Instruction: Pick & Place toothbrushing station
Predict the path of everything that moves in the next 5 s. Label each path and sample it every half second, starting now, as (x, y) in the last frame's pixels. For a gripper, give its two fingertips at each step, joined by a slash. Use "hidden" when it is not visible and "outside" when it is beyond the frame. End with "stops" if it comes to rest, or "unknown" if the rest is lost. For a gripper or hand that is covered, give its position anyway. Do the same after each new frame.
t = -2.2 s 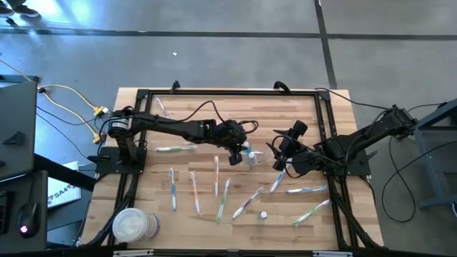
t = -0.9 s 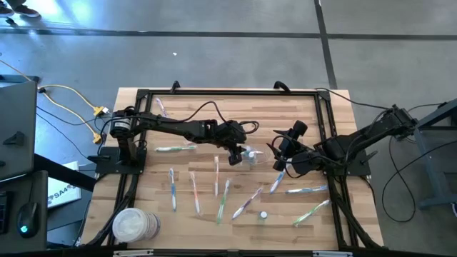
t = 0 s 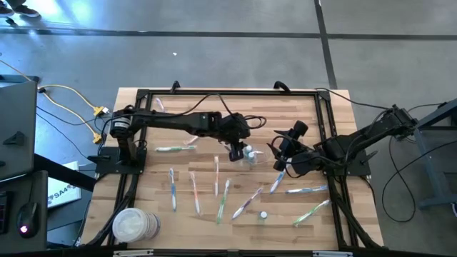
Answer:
wrapped blue toothbrush: (306, 190) (306, 190) (306, 190) (306, 190) (306, 190) (306, 190) (307, 188) (307, 186) (303, 180) (298, 173) (283, 174)
robot's left gripper: (245, 138)/(246, 145) (236, 134)/(237, 141) (210, 135)/(213, 143) (205, 139)/(207, 147) (203, 139)/(206, 146) (204, 139)/(206, 146) (205, 139)/(208, 147) (205, 138)/(208, 146) (200, 134)/(203, 141) (194, 133)/(197, 140) (206, 151)/(206, 160)
robot's right gripper: (267, 143)/(274, 132) (269, 152)/(274, 140) (281, 189)/(279, 177) (292, 189)/(296, 179) (295, 196)/(298, 185) (294, 199)/(295, 188) (295, 189)/(295, 187) (297, 180)/(297, 180) (280, 160)/(280, 159) (276, 161)/(277, 160) (271, 172)/(271, 172)

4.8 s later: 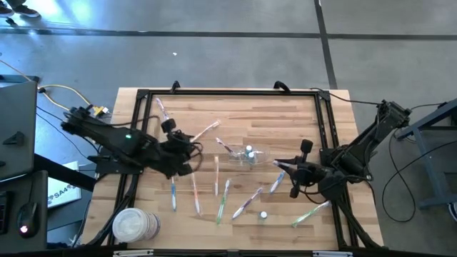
wrapped blue toothbrush: (295, 168) (267, 179) (247, 174) (238, 175) (235, 173) (235, 171) (237, 168) stops
robot's left gripper: (196, 136)/(199, 145) (218, 167)/(216, 176) (227, 170)/(224, 179) (229, 173)/(225, 181) (234, 166)/(231, 174) (235, 166)/(232, 175) (235, 167)/(232, 175) (236, 164)/(234, 172) (237, 161)/(235, 169) (237, 161)/(234, 169) (242, 163)/(240, 170)
robot's right gripper: (275, 162)/(275, 161) (270, 188)/(270, 188) (245, 187)/(245, 187) (237, 188)/(237, 189) (233, 185)/(233, 185) (233, 184)/(233, 184) (233, 179)/(233, 179) (237, 183)/(237, 184) (234, 184)/(234, 184) stops

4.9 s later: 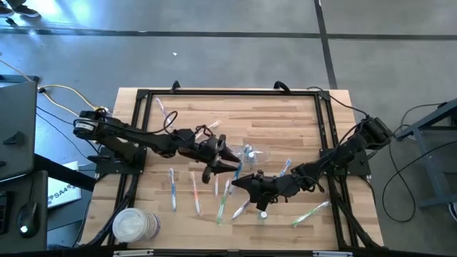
wrapped blue toothbrush: (239, 169) (239, 167) (239, 166) (239, 167) (239, 168) (239, 165) (239, 162) (239, 161) (240, 159) stops
robot's left gripper: (241, 163)/(238, 170) (242, 162)/(240, 169) (242, 162)/(240, 170) (241, 165)/(241, 167) (241, 166)/(241, 166) (239, 163)/(239, 163) (238, 162)/(238, 163) (238, 161)/(238, 162) (239, 159)/(238, 159) stops
robot's right gripper: (233, 181)/(232, 181) (233, 179)/(233, 180) (232, 178)/(232, 178) (232, 178)/(232, 178) (234, 178)/(233, 178) (248, 168)/(248, 166) (255, 158)/(256, 156) (249, 159)/(251, 149) (245, 163)/(247, 149) (242, 165)/(242, 153) (240, 158)/(240, 154)

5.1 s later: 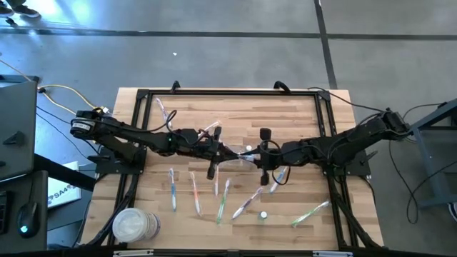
wrapped blue toothbrush: (242, 157) (244, 153) (261, 148) (275, 144) (274, 145) (268, 147) (262, 149) (258, 149) (255, 149) stops
robot's left gripper: (239, 157)/(239, 157) (239, 150)/(239, 156) (239, 148)/(239, 160) (239, 148)/(238, 160) (237, 150)/(237, 161) (235, 151)/(235, 162) (234, 152)/(234, 163) (234, 152)/(234, 163) (233, 152)/(233, 164) (233, 152)/(233, 164) (231, 154)/(229, 166)
robot's right gripper: (240, 156)/(240, 155) (240, 155)/(240, 154) (256, 146)/(256, 146) (281, 140)/(281, 139) (275, 140)/(275, 140) (267, 142)/(267, 142) (263, 143)/(264, 143) (262, 144)/(263, 141) (261, 146)/(265, 139) (263, 145)/(267, 137) (278, 193)/(277, 185)

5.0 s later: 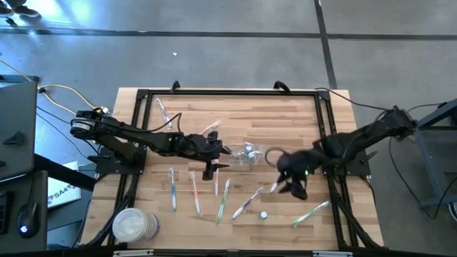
robot's right gripper: (278, 193)/(277, 185) (278, 216)/(281, 209) (271, 231)/(275, 225) (277, 232)/(279, 225) (274, 230)/(277, 222) (273, 228)/(276, 220) (274, 229)/(278, 216) (275, 226)/(278, 210) (271, 226)/(275, 210) stops

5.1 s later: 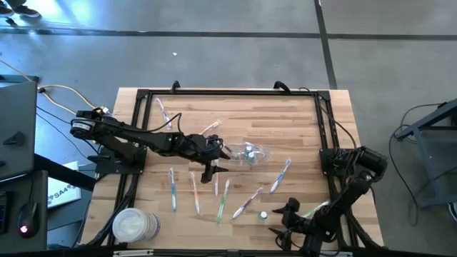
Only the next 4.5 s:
small white-capped bottle: (263, 216) (263, 216) (263, 216) (263, 215) (263, 214) (261, 214) (258, 214) (255, 214) stops
robot's left gripper: (230, 159)/(229, 170) (231, 159)/(229, 170) (231, 159)/(230, 170) (230, 170)/(227, 181) (229, 174)/(226, 186) (235, 187)/(230, 198) (247, 200)/(241, 212) (252, 203)/(248, 214) stops
robot's right gripper: (268, 227)/(272, 211) (267, 225)/(270, 210) (262, 223)/(266, 209) (258, 222)/(261, 210) (260, 217)/(261, 214) (258, 218)/(258, 215) (253, 216)/(253, 213) (250, 215)/(250, 212) stops

